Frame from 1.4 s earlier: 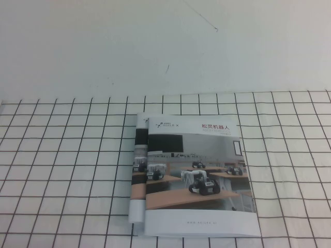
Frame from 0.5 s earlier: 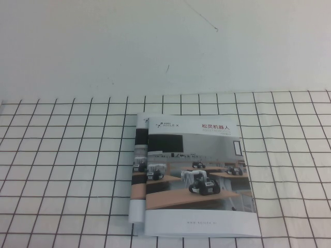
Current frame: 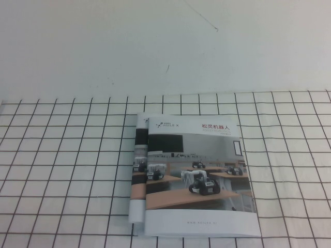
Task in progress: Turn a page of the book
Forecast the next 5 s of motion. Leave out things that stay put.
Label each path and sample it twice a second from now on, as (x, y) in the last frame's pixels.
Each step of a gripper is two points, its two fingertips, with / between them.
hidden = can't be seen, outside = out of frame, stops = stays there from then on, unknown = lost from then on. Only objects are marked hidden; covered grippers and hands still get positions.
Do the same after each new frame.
robot's left gripper: outside outside outside outside outside outside (70, 143)/(70, 143) (133, 161)/(133, 161) (146, 191)/(146, 191) (150, 179)/(150, 179) (152, 189)/(152, 189)
robot's right gripper: outside outside outside outside outside outside outside (303, 162)/(303, 162) (271, 172)/(272, 172) (264, 164)/(265, 164) (256, 159)/(266, 157)

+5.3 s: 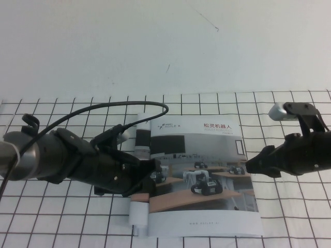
white robotics booklet: (201, 177) (201, 176) (201, 175) (201, 174) (201, 170) (200, 165) (198, 169) (195, 172) (214, 185) (218, 188) (218, 188)
robot's left gripper: (152, 190)/(152, 190) (153, 189)/(153, 189) (153, 189)/(153, 189) (153, 189)/(153, 189) (153, 189)/(153, 189) (153, 189)/(153, 189) (153, 190)/(153, 190) (153, 190)/(153, 190) (153, 190)/(153, 190) (154, 187)/(154, 187) (166, 171)/(166, 171)
robot's right gripper: (248, 167)/(262, 166) (237, 169)/(249, 167) (236, 172)/(248, 171) (228, 159)/(239, 160) (210, 146)/(214, 146) (205, 127)/(208, 125) (172, 138)/(174, 135) (146, 129)/(148, 122) (160, 152)/(168, 144) (207, 129)/(218, 123) (257, 159)/(270, 156)

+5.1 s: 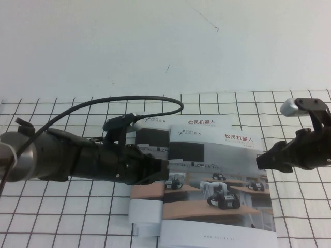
white robotics booklet: (218, 188) (218, 189) (218, 189) (218, 187) (218, 184) (217, 180) (217, 178) (217, 175) (216, 170) (215, 168) (214, 168)
robot's left gripper: (170, 175)/(170, 175) (179, 189)/(179, 189) (179, 191)/(179, 191) (179, 191)/(179, 191) (179, 191)/(179, 191) (180, 192)/(180, 192) (180, 192)/(180, 192) (177, 185)/(177, 185) (175, 148)/(175, 148) (230, 210)/(230, 210) outside
robot's right gripper: (258, 163)/(271, 161) (258, 162)/(271, 160) (262, 163)/(276, 162) (251, 166)/(264, 167) (231, 150)/(238, 152) (224, 148)/(228, 150) (225, 147)/(226, 147) (225, 129)/(225, 129) (214, 109)/(215, 109) (209, 112)/(209, 113) (209, 112)/(210, 112)

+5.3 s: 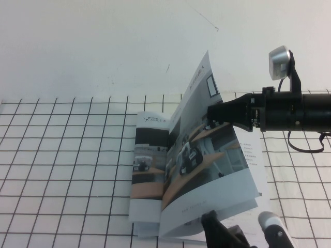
white robotics booklet: (214, 168) (213, 166) (214, 167) (214, 168) (196, 167) (166, 166) (168, 172) (167, 172) (174, 175) (181, 178) (179, 177)
robot's left gripper: (241, 234)/(241, 234) (210, 202)/(210, 202) (202, 194)/(202, 194) (198, 187)/(198, 187) (185, 169)/(185, 169) (116, 174)/(116, 174) (113, 175)/(113, 175) (101, 170)/(101, 170) (112, 212)/(112, 212) (129, 219)/(129, 219) (98, 147)/(98, 147)
robot's right gripper: (209, 112)/(209, 113) (209, 106)/(209, 106) (263, 81)/(265, 77) (250, 178)/(250, 177) (230, 211)/(230, 211) (229, 211)/(229, 211) (230, 189)/(230, 189) (229, 179)/(229, 179) (228, 171)/(228, 171) (230, 162)/(230, 162) (247, 115)/(247, 115)

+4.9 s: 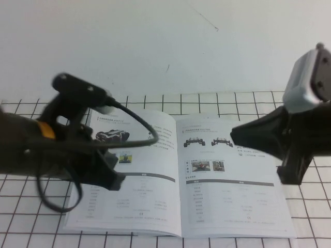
robot's left gripper: (112, 163)/(113, 163) outside (32, 188)/(32, 188) (47, 226)/(47, 226) (23, 244)/(23, 244) outside stops
robot's right gripper: (235, 136)/(235, 136) outside outside outside outside outside outside outside outside outside outside

